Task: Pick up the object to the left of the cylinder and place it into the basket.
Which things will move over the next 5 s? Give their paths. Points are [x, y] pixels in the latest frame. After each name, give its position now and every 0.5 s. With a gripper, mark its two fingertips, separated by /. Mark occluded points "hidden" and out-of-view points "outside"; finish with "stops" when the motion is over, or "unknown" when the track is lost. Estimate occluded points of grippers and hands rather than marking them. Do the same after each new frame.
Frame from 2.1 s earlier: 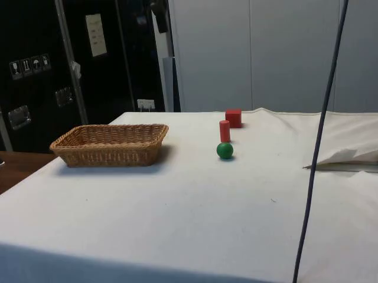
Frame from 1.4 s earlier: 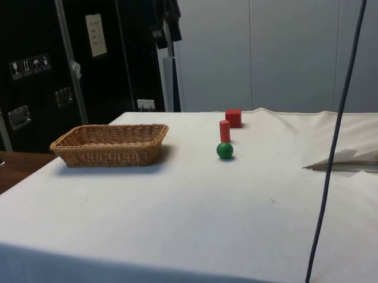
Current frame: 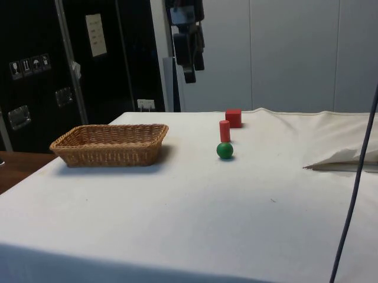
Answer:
black robot gripper: [190, 81]/[200, 69] [201, 97]/[210, 83] [211, 108]/[219, 94] [216, 117]/[224, 104] [218, 132]/[226, 116] [221, 141]/[229, 125] [222, 148]/[230, 131] [222, 153]/[230, 137] [222, 157]/[231, 140] stops

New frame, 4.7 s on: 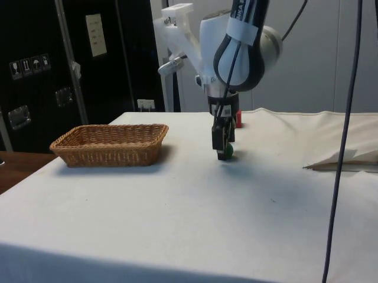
green ball: [225, 150] [225, 150] [225, 150] [223, 148] [213, 137] [199, 124] [182, 111] [168, 105] [149, 103] [139, 113] [128, 124]
black robot gripper: [221, 159]/[230, 141] [221, 159]/[229, 141] [222, 158]/[228, 144] [220, 156]/[225, 144] [210, 145]/[216, 134] [195, 132]/[202, 121] [178, 119]/[186, 109] [164, 113]/[171, 103] [145, 111]/[154, 101] [134, 121]/[143, 111] [123, 131]/[132, 121]

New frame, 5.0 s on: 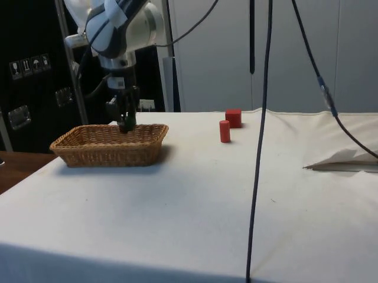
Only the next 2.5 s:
green ball: [128, 124] [129, 135] [129, 140] [131, 140] [132, 138] [133, 137]
black robot gripper: [123, 131]/[132, 121] [125, 143]/[132, 132] [122, 143]/[133, 132] [119, 143]/[135, 129] [119, 130]/[136, 116] [120, 117]/[137, 104]

